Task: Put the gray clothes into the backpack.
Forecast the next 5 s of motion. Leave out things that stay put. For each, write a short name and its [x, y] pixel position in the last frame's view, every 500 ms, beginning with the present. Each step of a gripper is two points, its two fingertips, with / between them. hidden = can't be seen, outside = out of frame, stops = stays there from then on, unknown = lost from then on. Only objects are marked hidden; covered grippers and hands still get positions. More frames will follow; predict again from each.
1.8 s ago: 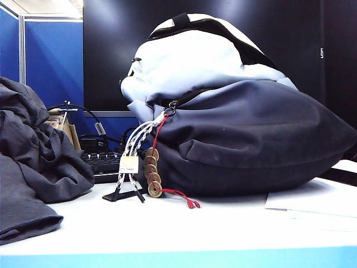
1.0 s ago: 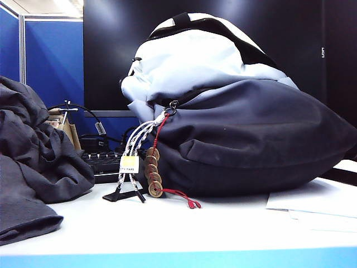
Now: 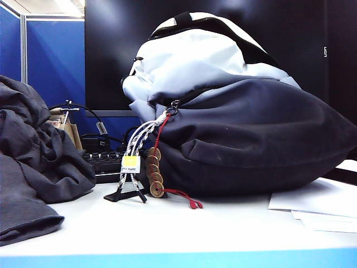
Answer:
white and navy backpack: [230, 116] [230, 116] [230, 115] [234, 113] [237, 110] [243, 109] [247, 109] [249, 108] [249, 108] [249, 108] [253, 103]
gray clothes: [33, 163] [33, 163] [33, 163] [33, 163] [33, 163] [33, 163] [35, 165] [39, 168] [58, 120] [90, 59] [141, 34]
left gripper: outside outside outside outside outside outside [6, 123]/[20, 116] [16, 126]/[29, 119] outside outside outside
right gripper: outside outside [165, 65]/[203, 66] [191, 62]/[203, 61] [214, 49]/[225, 47] [231, 39]/[242, 36] [244, 33]/[255, 30] [248, 30]/[259, 26] [248, 27]/[260, 24] [248, 25]/[259, 21] outside

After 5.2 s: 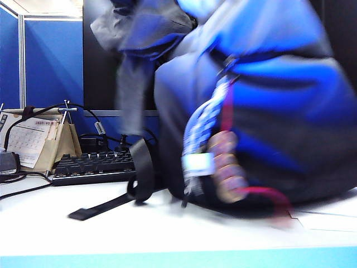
white and navy backpack: [255, 100] [257, 100] [256, 102] [256, 101] [261, 102] [272, 106] [266, 105] [259, 106] [248, 111] stops
gray clothes: [146, 39] [153, 37] [156, 40] [157, 42] [159, 48] [163, 66] [160, 73] [155, 81] [143, 100] [142, 101] [141, 102]

